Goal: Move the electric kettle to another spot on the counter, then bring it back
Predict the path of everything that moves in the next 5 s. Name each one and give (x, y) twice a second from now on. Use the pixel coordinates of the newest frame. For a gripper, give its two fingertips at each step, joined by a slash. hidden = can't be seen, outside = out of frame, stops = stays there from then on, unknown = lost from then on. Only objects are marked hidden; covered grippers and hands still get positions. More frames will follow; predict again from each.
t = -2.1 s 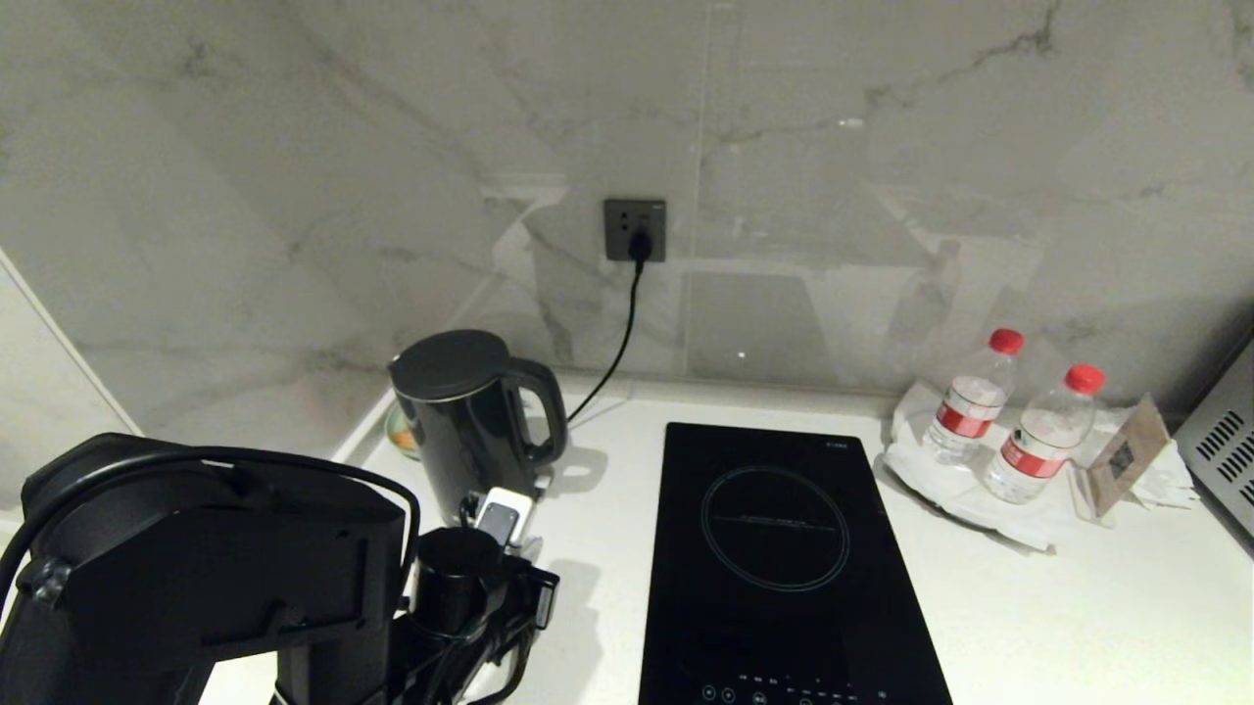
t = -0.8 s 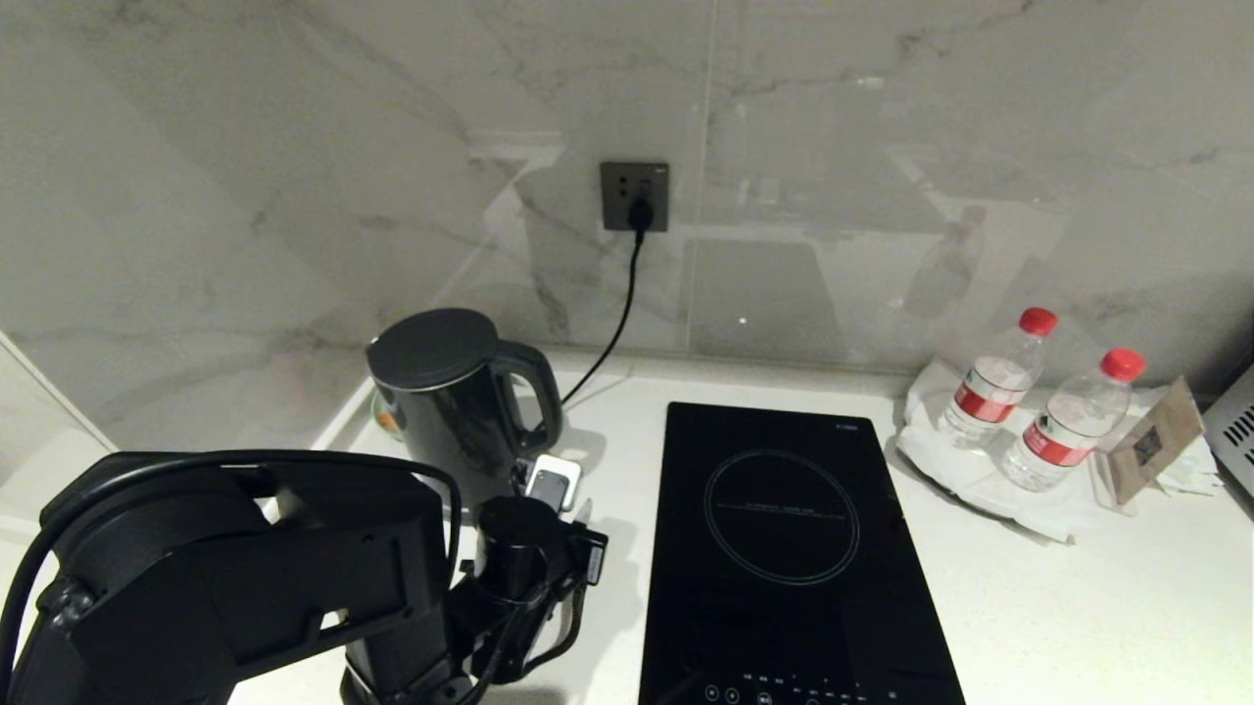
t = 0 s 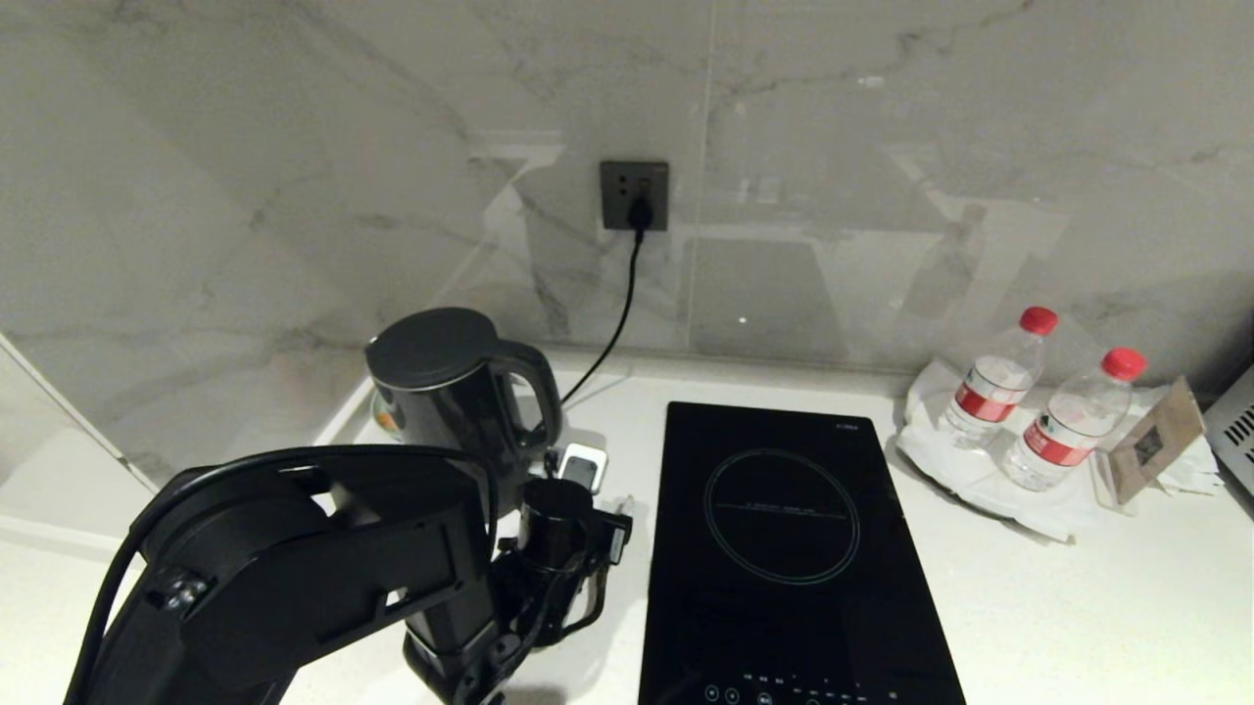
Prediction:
robot's left gripper: (570, 472)/(634, 487) (552, 462)/(625, 475) (550, 451)/(625, 463) (546, 456)/(621, 468) (548, 464)/(623, 477) (546, 463)/(624, 476) (550, 478)/(628, 493) (560, 484)/(636, 500) (557, 479)/(632, 494) (549, 473)/(624, 485) (550, 465)/(625, 478)

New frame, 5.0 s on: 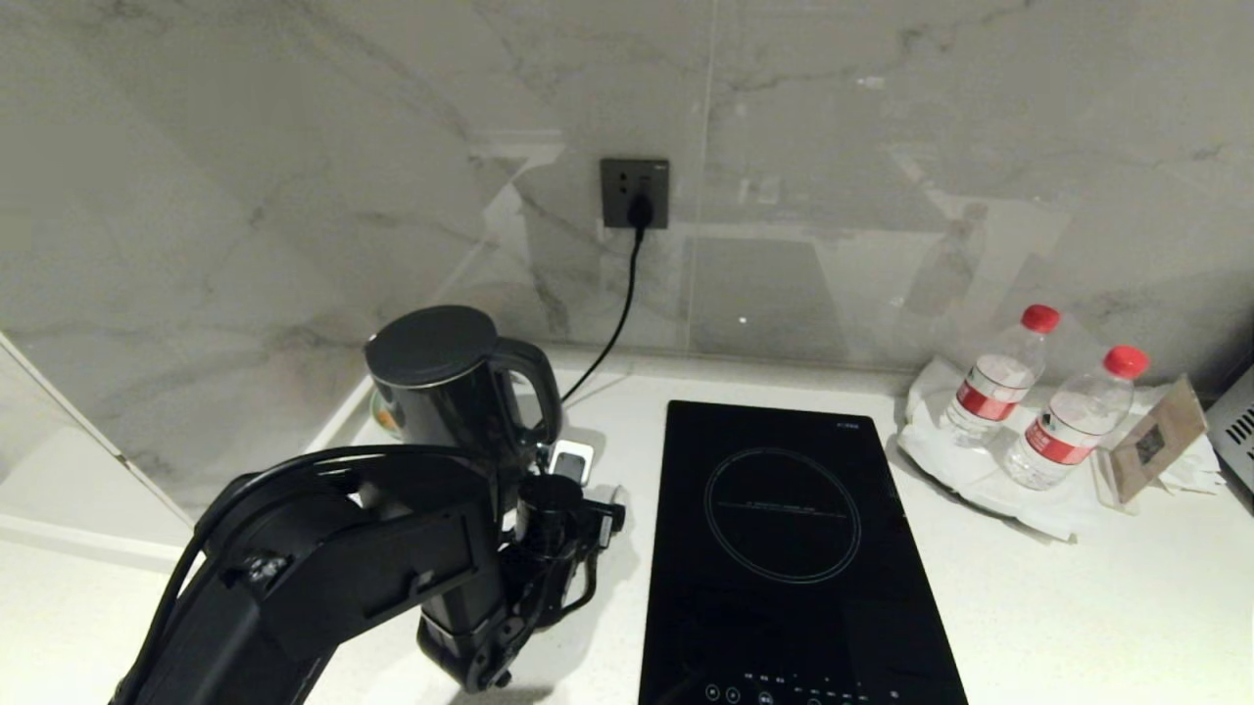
robot's left gripper: (550, 465)/(625, 478) (549, 467)/(623, 480) (542, 488)/(620, 503) (530, 469)/(615, 484) (527, 414)/(618, 425) (532, 386)/(623, 395) (536, 371)/(623, 377) (530, 366)/(615, 370) (529, 360)/(614, 363) (551, 361)/(591, 363) (558, 361)/(577, 362)

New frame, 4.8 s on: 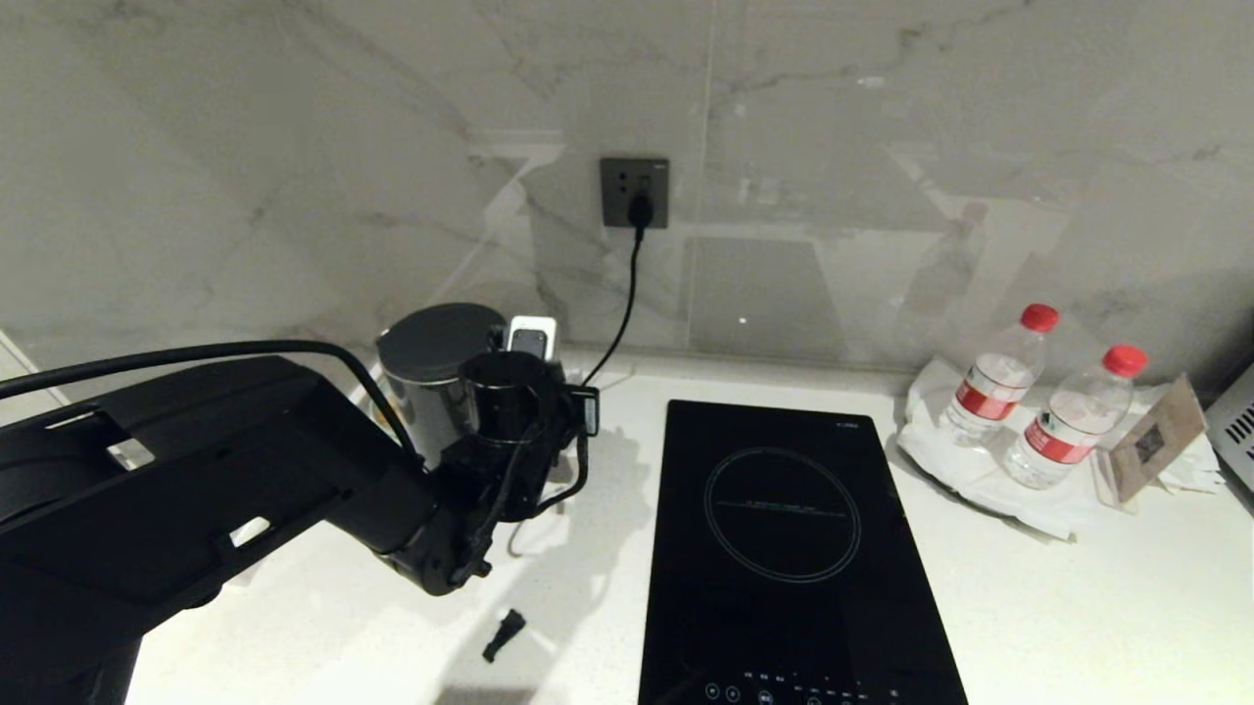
black electric kettle: (466, 403) (464, 402) (455, 388) (438, 379) (392, 405) (326, 457) (303, 479) (305, 483) (310, 495) (315, 509) (319, 521)
robot's left gripper: (560, 362)/(579, 362) (556, 355)/(575, 355) (552, 332)/(572, 332) (543, 315)/(565, 315) (511, 326)/(537, 328) (447, 354)/(475, 356) (428, 387)/(456, 389) (430, 390)/(458, 391) (432, 394)/(461, 396) (434, 413)/(461, 414) (432, 425)/(460, 426)

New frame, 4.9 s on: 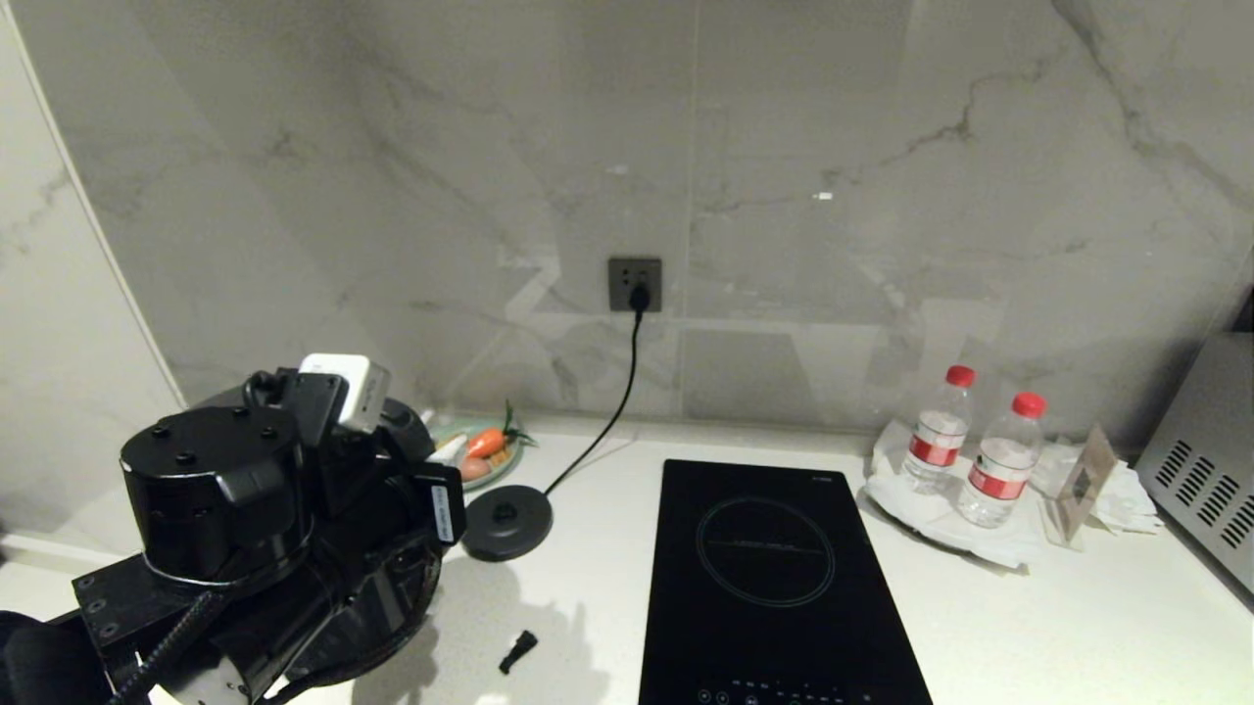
black electric kettle: (319, 521) (319, 522) (320, 523) (321, 522) (321, 521) (321, 519) (361, 502) (404, 465) (427, 450) (430, 469) (423, 474)
robot's left gripper: (432, 424)/(460, 425) (433, 427)/(461, 428) (430, 428)/(458, 429) (432, 427)/(459, 428) (433, 423)/(461, 425) (432, 423)/(461, 425) (451, 417)/(479, 418) (515, 359)/(538, 359) (498, 368)/(517, 368) (495, 387)/(513, 387) (487, 415)/(504, 415)

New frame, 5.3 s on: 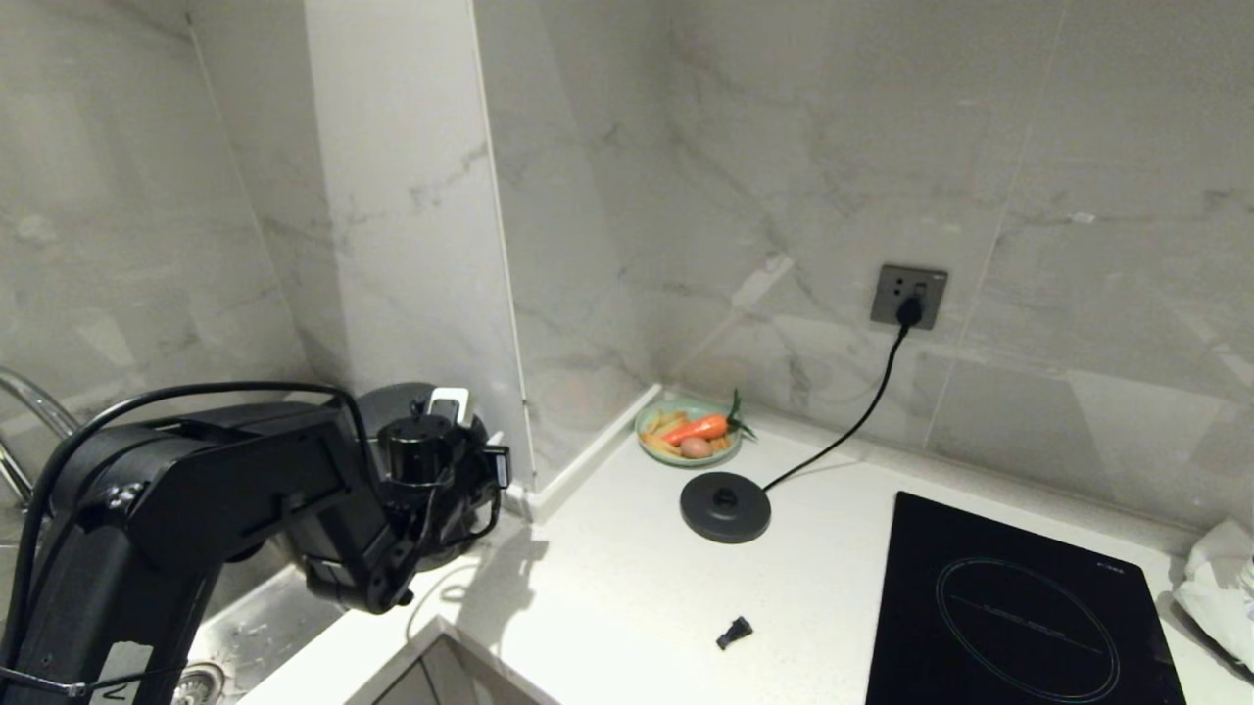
robot's left gripper: (484, 425)/(500, 425) (483, 434)/(502, 435) (468, 438)/(520, 441) (457, 464)/(523, 468) (448, 482)/(521, 487) (431, 491)/(510, 496) (386, 502)/(477, 504) (345, 504)/(446, 504) (325, 497)/(430, 496) (286, 469)/(399, 466) (210, 432)/(342, 430)

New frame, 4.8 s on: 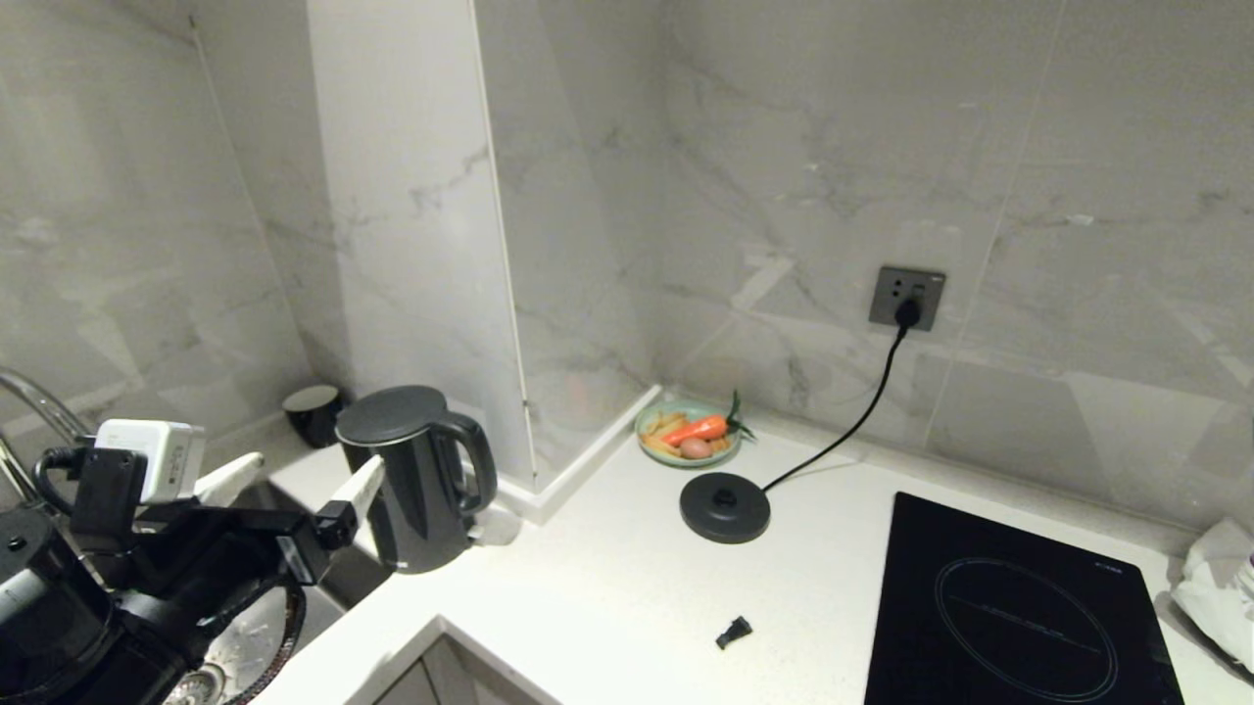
black electric kettle: (413, 478) (413, 478) (413, 478) (413, 478) (413, 478) (413, 478) (413, 478) (411, 479) (430, 478) (597, 468) (764, 457)
robot's left gripper: (252, 448)/(374, 446) (71, 421)/(230, 422) outside/(51, 611) outside outside outside outside outside stops

